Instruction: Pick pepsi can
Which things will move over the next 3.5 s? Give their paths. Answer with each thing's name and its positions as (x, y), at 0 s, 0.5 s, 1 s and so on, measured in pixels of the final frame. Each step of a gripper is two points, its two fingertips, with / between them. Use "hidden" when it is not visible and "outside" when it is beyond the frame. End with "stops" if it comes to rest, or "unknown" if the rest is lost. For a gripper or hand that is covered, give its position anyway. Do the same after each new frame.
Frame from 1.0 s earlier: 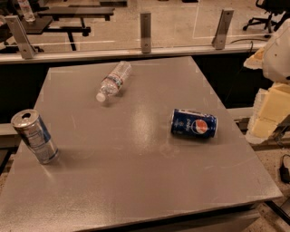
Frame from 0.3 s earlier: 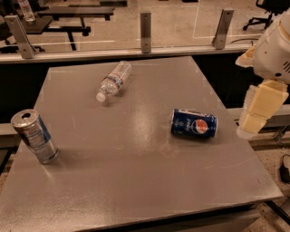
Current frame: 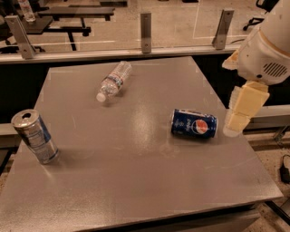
blue Pepsi can: (194, 124) (194, 124) (194, 124) (194, 124) (194, 124) (195, 126) (195, 116) (194, 104)
robot gripper with yellow fingers: (230, 134)/(223, 66) (213, 140)/(207, 76) (202, 148)/(195, 87) (198, 155)/(188, 95) (196, 153)/(186, 103) (194, 146)/(187, 113) (193, 129)/(188, 105) (193, 116)/(188, 92)

